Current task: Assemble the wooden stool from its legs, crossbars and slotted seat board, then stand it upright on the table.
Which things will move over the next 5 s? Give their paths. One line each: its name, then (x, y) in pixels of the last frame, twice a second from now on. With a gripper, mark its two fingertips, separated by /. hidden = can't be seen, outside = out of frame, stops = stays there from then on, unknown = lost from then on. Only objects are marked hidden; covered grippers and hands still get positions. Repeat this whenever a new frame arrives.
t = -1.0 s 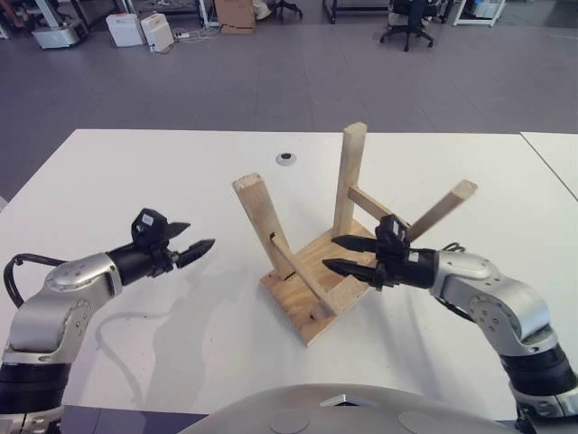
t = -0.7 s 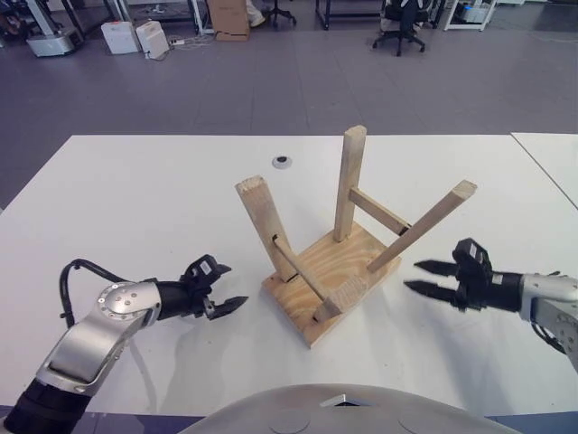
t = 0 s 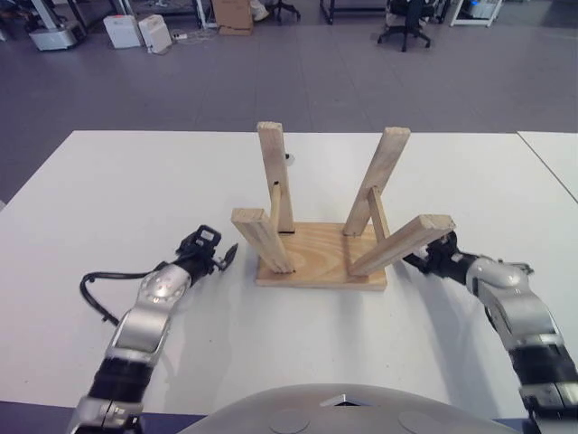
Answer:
wooden stool: (331, 224) (331, 213) (323, 202) (320, 199) (318, 199) (319, 185) (332, 154) (341, 162) (325, 207) stops
left gripper: (210, 231)/(238, 243) (229, 251)/(255, 264) (220, 238)/(246, 257) (234, 233)/(254, 256) (254, 231)/(266, 257) (254, 217)/(261, 229) (248, 173)/(254, 173) (250, 159)/(255, 145) (239, 189)/(249, 175) (172, 196)/(209, 187) (130, 196)/(183, 190)
right gripper: (413, 235)/(395, 252) (402, 268)/(384, 281) (414, 241)/(398, 259) (402, 228)/(390, 248) (383, 217)/(377, 240) (388, 199)/(381, 212) (424, 152)/(421, 150) (434, 148)/(433, 134) (403, 181)/(396, 168) (443, 167)/(416, 165) (464, 156)/(425, 162)

